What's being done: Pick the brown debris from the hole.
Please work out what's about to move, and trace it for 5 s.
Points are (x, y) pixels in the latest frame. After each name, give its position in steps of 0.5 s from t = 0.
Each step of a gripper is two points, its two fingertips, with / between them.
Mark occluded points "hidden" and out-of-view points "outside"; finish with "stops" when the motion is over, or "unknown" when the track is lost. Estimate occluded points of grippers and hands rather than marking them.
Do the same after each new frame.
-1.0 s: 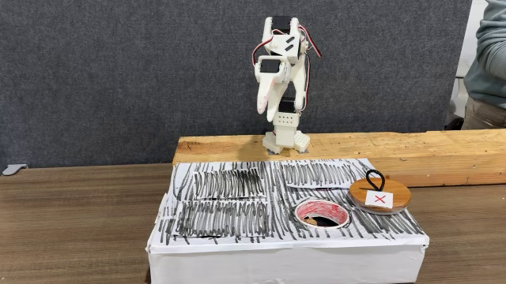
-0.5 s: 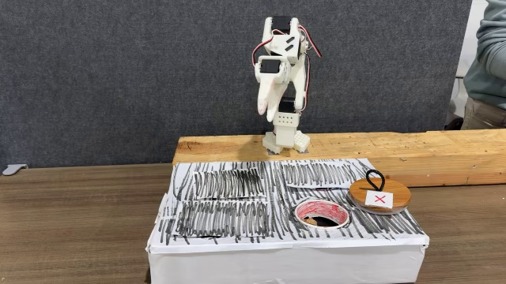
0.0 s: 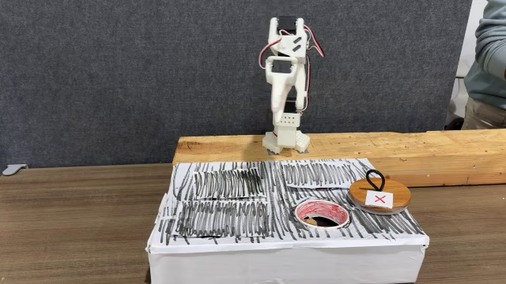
brown debris piece: (312, 225) (312, 225) (312, 225) (312, 225) (312, 225) (312, 225) (313, 225) (312, 224) (310, 223) (292, 185) (234, 136)
white robot gripper: (274, 113)/(277, 124) (300, 162)/(299, 160) (314, 198)/(308, 193) (341, 203)/(318, 192) (339, 216)/(316, 204) (329, 226)/(308, 217) (328, 230)/(309, 223) (319, 227)/(310, 223) (315, 226)/(309, 222) (296, 189)/(293, 183) (230, 137)/(236, 133)

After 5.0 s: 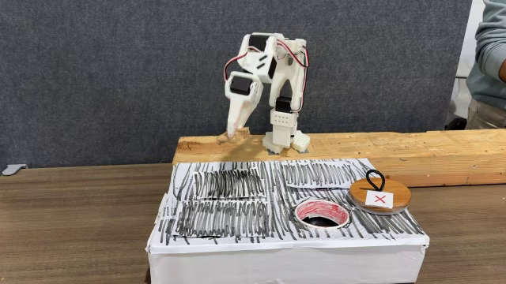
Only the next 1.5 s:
brown debris piece: (234, 136) (236, 111) (234, 205) (235, 204)
white robot gripper: (230, 137)/(236, 133) (233, 110)/(236, 113) (235, 91)/(234, 114) (237, 87)/(233, 114)

